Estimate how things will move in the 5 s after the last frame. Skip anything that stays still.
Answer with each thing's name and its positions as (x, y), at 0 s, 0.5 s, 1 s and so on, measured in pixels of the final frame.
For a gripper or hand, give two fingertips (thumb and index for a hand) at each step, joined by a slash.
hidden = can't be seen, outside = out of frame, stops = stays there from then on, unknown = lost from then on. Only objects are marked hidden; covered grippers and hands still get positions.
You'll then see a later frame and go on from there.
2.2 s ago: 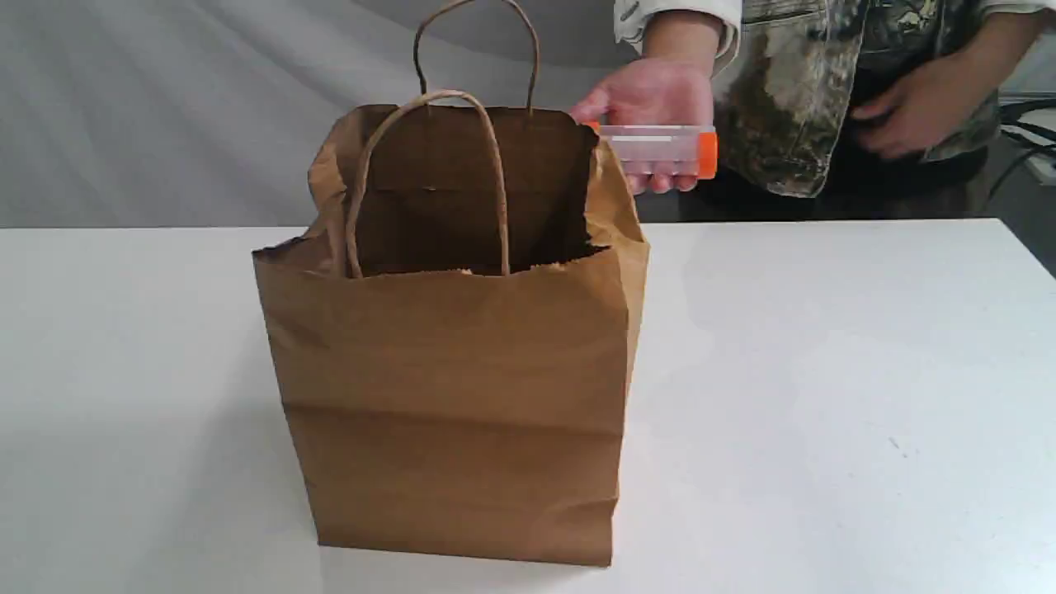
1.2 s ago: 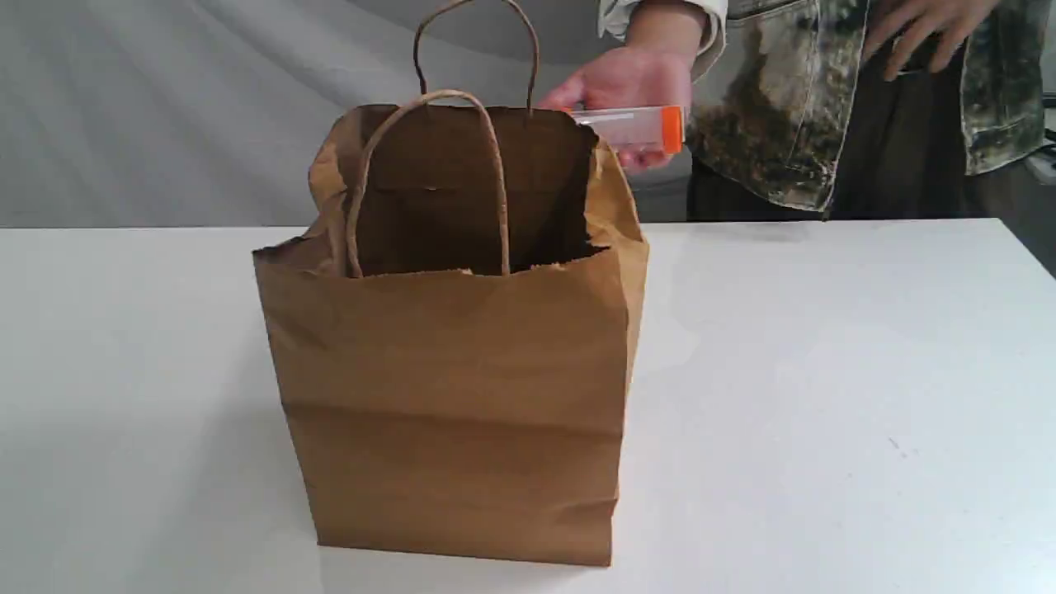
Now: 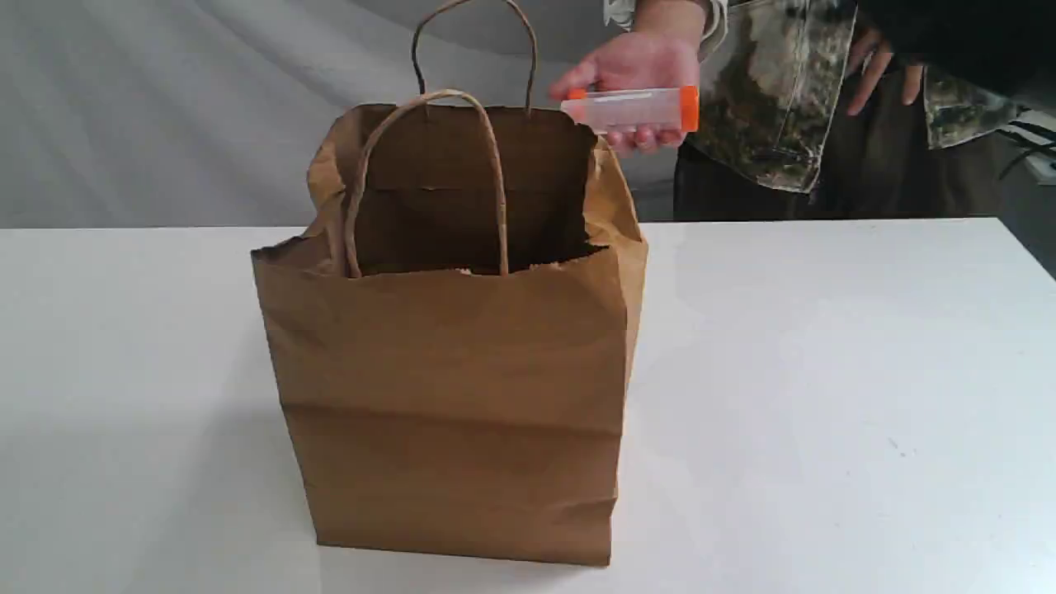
brown paper bag: (457, 337) (457, 337) (457, 337) (449, 325) (434, 350) (426, 368) stops
clear tube with orange cap: (630, 111) (629, 116) (632, 129) (665, 162) (668, 168) (658, 155) (653, 157) (653, 163) stops
left gripper: outside outside outside outside outside (64, 328)/(13, 266) (335, 226)/(332, 198) (343, 134)/(339, 100) (420, 145)/(418, 119) (419, 159)/(415, 135) (422, 186)/(417, 164)
right gripper: outside (569, 107)/(571, 81) (556, 161)/(558, 137) (571, 229)/(573, 205) (566, 248)/(569, 224) (559, 254)/(563, 231) stops
hand on the left: (551, 92)/(614, 150) (548, 101)/(615, 154) (551, 108)/(615, 168) (589, 127)/(640, 195) (596, 147)/(645, 203) (584, 129)/(635, 190) (576, 132)/(632, 190) (572, 140)/(630, 196) (569, 147)/(629, 202) stops
hand on the right: (850, 66)/(851, 112) outside outside (980, 69)/(967, 102) outside outside outside outside outside outside outside

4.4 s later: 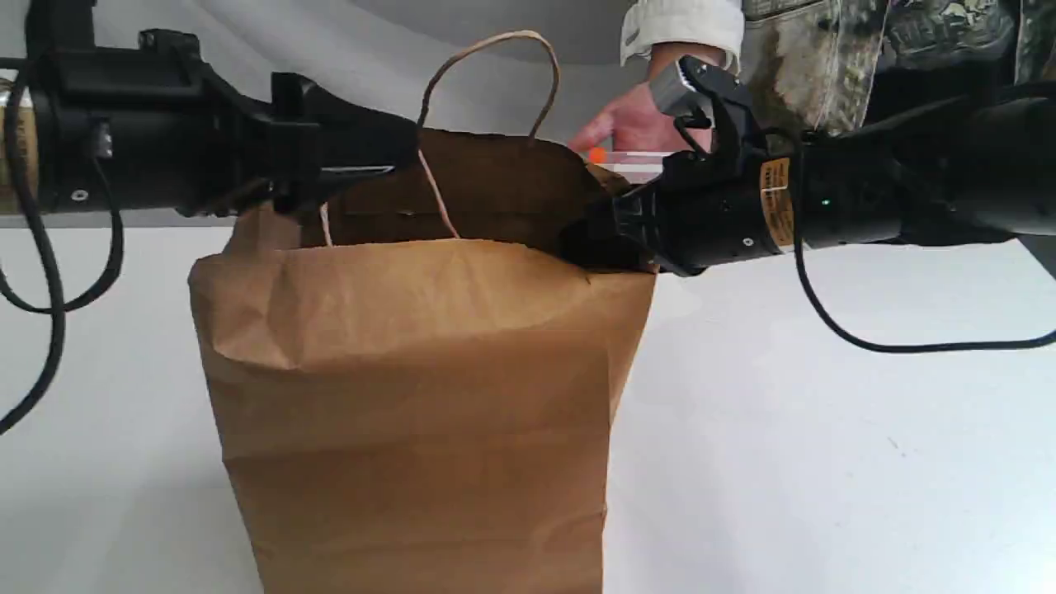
brown paper bag: (424, 363) (429, 363) (426, 365) (429, 369) (415, 353) (388, 303) (389, 276) (400, 297) (457, 346) (454, 338) (465, 343)
clear tube with orange cap: (652, 170) (653, 172) (652, 168) (658, 167) (662, 165) (618, 99) (551, 3) hidden hidden hidden hidden
left gripper: (417, 152)/(414, 127) (426, 186)/(421, 165) (408, 185)/(404, 162) (414, 212)/(407, 192) (408, 145)/(401, 126) (393, 21)/(388, 0) outside outside (549, 76)/(553, 46) (438, 154)/(441, 127) (408, 152)/(409, 125)
right gripper: (558, 254)/(561, 231) (558, 254)/(561, 231) (558, 254)/(561, 231) (558, 255)/(561, 232) (558, 240)/(560, 215) (558, 204)/(560, 177) (557, 198)/(560, 172) (557, 231)/(559, 205) (563, 224)/(564, 198) (549, 196)/(552, 172) (528, 186)/(528, 163)
hand on the left: (569, 148)/(629, 203) (571, 150)/(630, 205) (569, 145)/(629, 201) (579, 145)/(635, 200) (588, 142)/(640, 198) (555, 87)/(600, 129) (499, 16)/(535, 35) (506, 22)/(530, 46) (561, 145)/(574, 185) (637, 136)/(648, 166) (714, 59)/(734, 89)

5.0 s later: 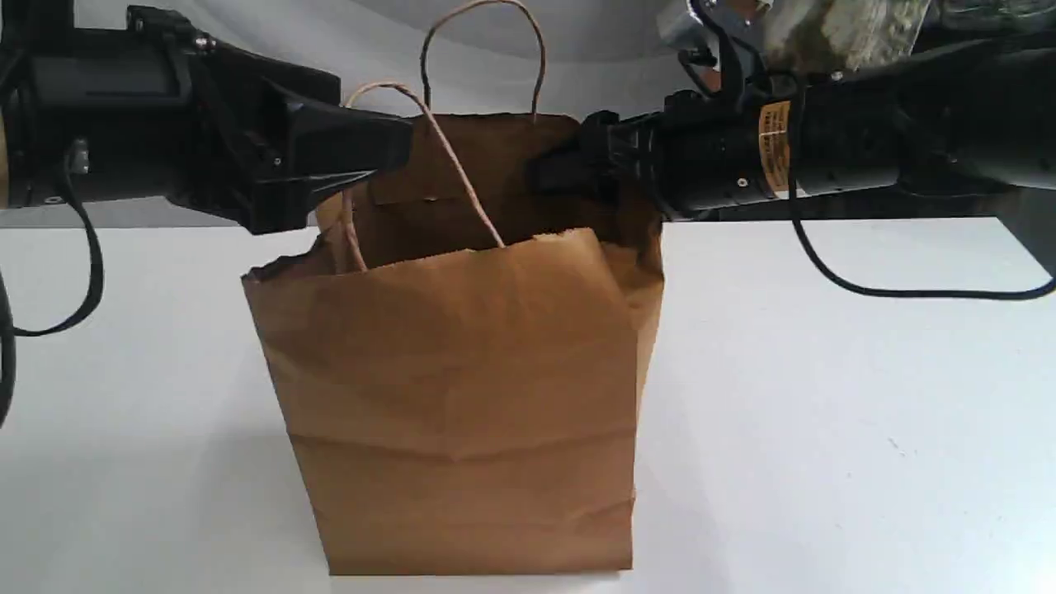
left gripper: (408, 152)/(409, 125) (370, 81)/(371, 48) (63, 2)/(56, 0) outside outside outside outside outside outside outside outside
right gripper: (528, 186)/(528, 163) (546, 61)/(544, 30) (739, 109)/(757, 40) outside outside outside outside outside outside outside outside
hand on the left: (714, 59)/(734, 89) (764, 112)/(754, 139) (742, 91)/(733, 115) (659, 97)/(653, 120) (576, 102)/(573, 125) (560, 104)/(551, 125) (544, 106)/(530, 124) (540, 106)/(523, 124) (536, 106)/(518, 124) outside outside
hand on the right: outside outside (1033, 167)/(1023, 185) (942, 155)/(935, 173) (851, 144)/(846, 162) (837, 139)/(831, 156) (822, 134)/(815, 150) (822, 126)/(814, 143) (814, 117)/(806, 135) (779, 99)/(770, 123) (743, 80)/(733, 111)

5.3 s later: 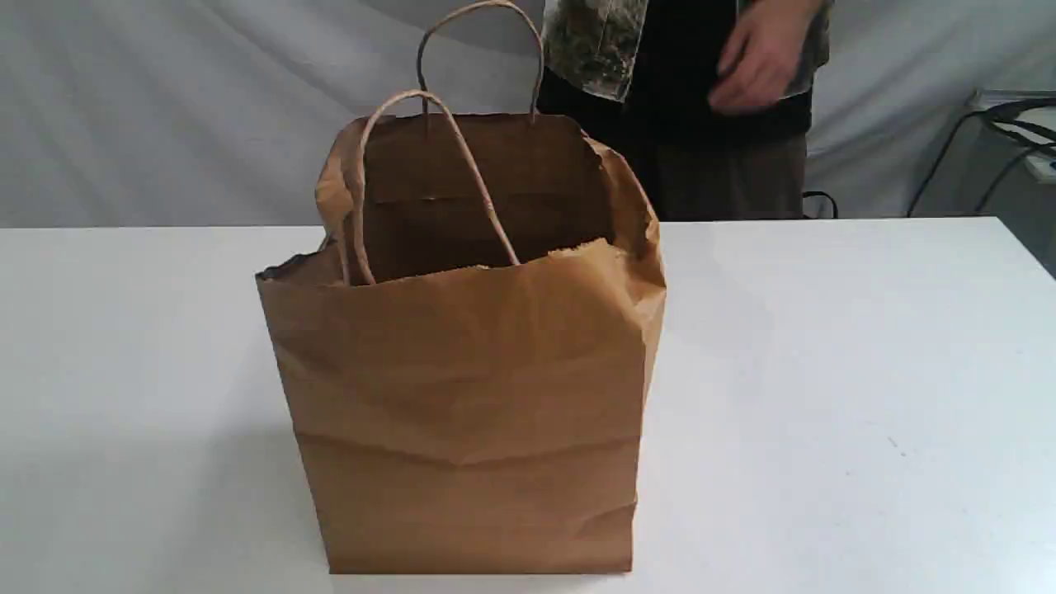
hand on the left: outside (581, 14)/(613, 52) (635, 35)/(636, 57) (700, 65)/(675, 81) (771, 108)/(752, 137) (802, 131)/(786, 167) (784, 124)/(767, 159) stops
hand on the right: (721, 69)/(711, 104) outside outside (1032, 183)/(1034, 199) (1041, 194)/(1045, 211) (1046, 201)/(1051, 218) outside outside outside outside outside

